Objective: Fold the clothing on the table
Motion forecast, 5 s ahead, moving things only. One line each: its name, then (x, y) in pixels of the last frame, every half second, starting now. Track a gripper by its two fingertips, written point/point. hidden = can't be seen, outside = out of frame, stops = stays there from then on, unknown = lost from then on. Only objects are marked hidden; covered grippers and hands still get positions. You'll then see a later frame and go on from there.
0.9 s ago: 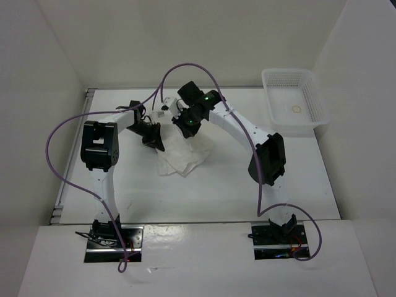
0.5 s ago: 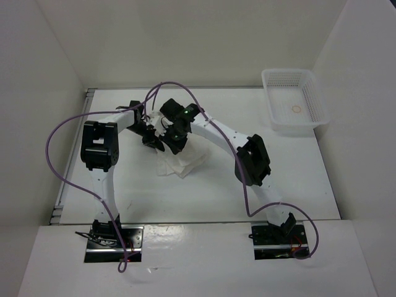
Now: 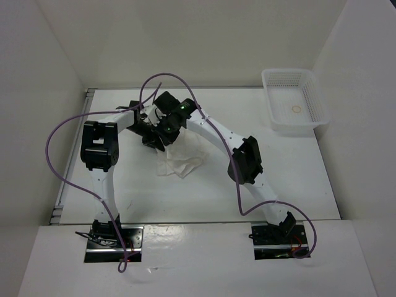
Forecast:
white pleated skirt: (179, 152) (176, 152) (170, 151) (170, 151) (170, 151) (179, 165) (189, 178) stops
robot's left gripper: (164, 150)/(164, 150) (164, 150)/(164, 150) (131, 140)/(141, 140) (124, 108)/(137, 112) (161, 139)/(169, 141) (177, 149)/(185, 152) (193, 174)/(202, 180) (191, 126)/(205, 137) (94, 154)/(116, 153) (73, 154)/(95, 149) (77, 155)/(98, 151)
robot's right gripper: (165, 145)/(165, 145) (161, 164)/(169, 151) (169, 154)/(177, 139) (224, 132)/(238, 121) (225, 142)/(238, 131) (236, 141)/(251, 131) (253, 139)/(270, 132) (281, 140)/(303, 137) (282, 144)/(303, 145) stops

